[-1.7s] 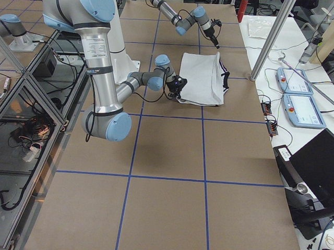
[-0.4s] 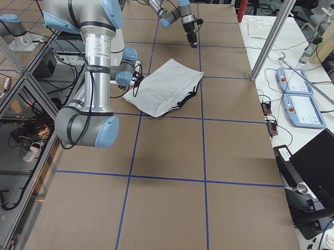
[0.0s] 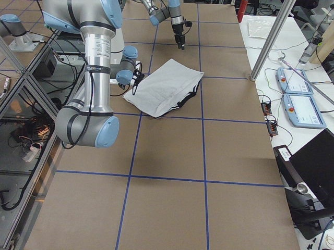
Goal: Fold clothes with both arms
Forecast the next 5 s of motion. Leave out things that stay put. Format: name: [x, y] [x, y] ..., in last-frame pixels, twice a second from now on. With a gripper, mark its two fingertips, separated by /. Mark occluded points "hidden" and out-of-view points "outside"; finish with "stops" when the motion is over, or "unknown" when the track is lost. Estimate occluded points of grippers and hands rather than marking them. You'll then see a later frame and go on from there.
grey shirt with black trim: [165, 88] [165, 88] [165, 88] [166, 87] [170, 84] [177, 81] [187, 78] [195, 76] stops
robot's left gripper: [179, 50]/[182, 51] [171, 55]/[174, 57] [168, 60]/[171, 62] [172, 62]/[172, 63] [177, 60]/[177, 60] [197, 54]/[197, 54] [217, 58]/[217, 59] [223, 58]/[224, 58] [220, 54]/[223, 55] [220, 53]/[222, 55] [218, 52]/[220, 54]
robot's right gripper: [130, 85]/[126, 89] [163, 78]/[154, 87] [170, 80]/[161, 88] [170, 79]/[161, 88] [170, 79]/[161, 88] [170, 80]/[161, 88] [172, 78]/[163, 87] [173, 77]/[165, 86] [170, 77]/[163, 86] [164, 77]/[161, 84] [163, 79]/[163, 82]

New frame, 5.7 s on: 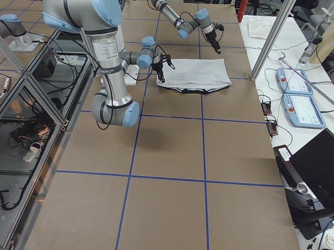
robot's left gripper: [217, 52]/[220, 54] [217, 52]/[219, 54] [217, 52]/[219, 54] [217, 52]/[219, 54] [217, 52]/[219, 54] [217, 52]/[219, 54] [213, 50]/[215, 51] [197, 49]/[200, 49] [187, 47]/[190, 47] stops
robot's right gripper: [164, 82]/[164, 82] [163, 85]/[163, 85] [161, 87]/[161, 87] [162, 85]/[161, 88] [163, 78]/[158, 85] [164, 79]/[156, 86] [165, 79]/[155, 85] [166, 80]/[156, 86] [166, 80]/[157, 86] [166, 81]/[157, 87] [165, 84]/[161, 86]

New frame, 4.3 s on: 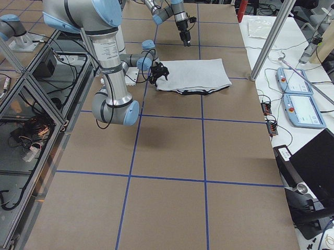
grey shirt with black trim: [194, 77] [194, 77] [193, 77] [192, 77] [191, 77] [190, 77] [188, 77] [184, 77] [177, 75] [170, 74] [171, 74]
robot's left gripper: [186, 47]/[189, 47] [186, 46]/[189, 46] [185, 47]/[188, 47] [172, 54]/[176, 55] [157, 59]/[162, 61] [153, 61]/[157, 64] [155, 63]/[155, 63] [154, 57]/[154, 57] [146, 52]/[147, 52] [141, 46]/[141, 46] [148, 42]/[149, 42]
robot's right gripper: [166, 81]/[157, 87] [166, 83]/[159, 87] [163, 84]/[162, 85] [161, 82]/[160, 83] [159, 82]/[158, 83] [159, 82]/[158, 82] [158, 81]/[158, 82] [154, 80]/[153, 81] [146, 75]/[145, 76] [141, 70]/[140, 71] [152, 66]/[151, 66]

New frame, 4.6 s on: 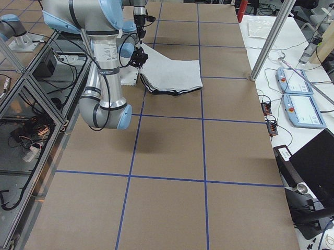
grey shirt with black trim: [168, 73] [172, 75] [177, 76] [181, 77] [184, 77] [187, 77] stops
robot's left gripper: [141, 45]/[141, 45] [152, 42]/[152, 42] [170, 46]/[170, 46] [185, 48]/[185, 48] [198, 51]/[198, 52] [205, 50]/[208, 51] [206, 48]/[209, 50] [199, 53]/[201, 54] [189, 59]/[190, 60] [187, 61]/[187, 62] [189, 60]/[189, 60]
robot's right gripper: [142, 69]/[141, 70] [155, 65]/[154, 65] [172, 66]/[171, 66] [182, 70]/[181, 71] [196, 72]/[194, 74] [215, 72]/[209, 79] [220, 79]/[214, 88] [219, 82]/[213, 91] stops

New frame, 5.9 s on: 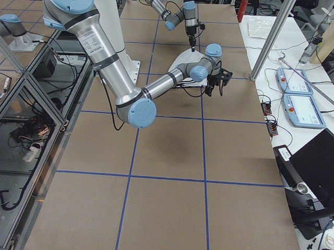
grey shirt with black trim: [189, 70] [189, 70] [189, 70] [189, 70] [189, 70] [188, 70] [185, 69] [182, 69] stops
robot's left gripper: [193, 52]/[193, 52] [191, 49]/[193, 51] [190, 50]/[192, 51] [186, 55]/[188, 57] [184, 56]/[185, 58] [184, 55]/[184, 55] [176, 53]/[176, 53] [169, 52]/[169, 52] [171, 44]/[172, 45] [177, 35]/[176, 37] [183, 44]/[182, 45]
robot's right gripper: [216, 86]/[210, 96] [216, 87]/[209, 96] [212, 87]/[205, 97] [212, 87]/[205, 97] [212, 86]/[205, 96] [212, 84]/[205, 94] [211, 83]/[204, 93] [211, 83]/[204, 93] [209, 80]/[201, 90] [204, 84]/[197, 94] [203, 87]/[196, 97]

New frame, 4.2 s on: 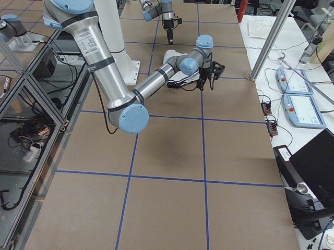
robot's left gripper: [173, 40]/[174, 41] [179, 36]/[178, 38] [183, 49]/[183, 49] [177, 57]/[177, 57] [170, 55]/[170, 55] [164, 55]/[164, 55] [162, 46]/[162, 46] [173, 35]/[173, 35] [187, 18]/[186, 18] [194, 4]/[192, 7] outside/[193, 3]
robot's right gripper: [207, 81]/[199, 91] [203, 86]/[197, 96] [203, 87]/[196, 97] [203, 87]/[196, 98] [203, 87]/[196, 98] [203, 88]/[196, 98] [203, 87]/[196, 97] [204, 90]/[199, 101] [204, 107]/[203, 120] [199, 123]/[200, 138] [191, 128]/[192, 145]

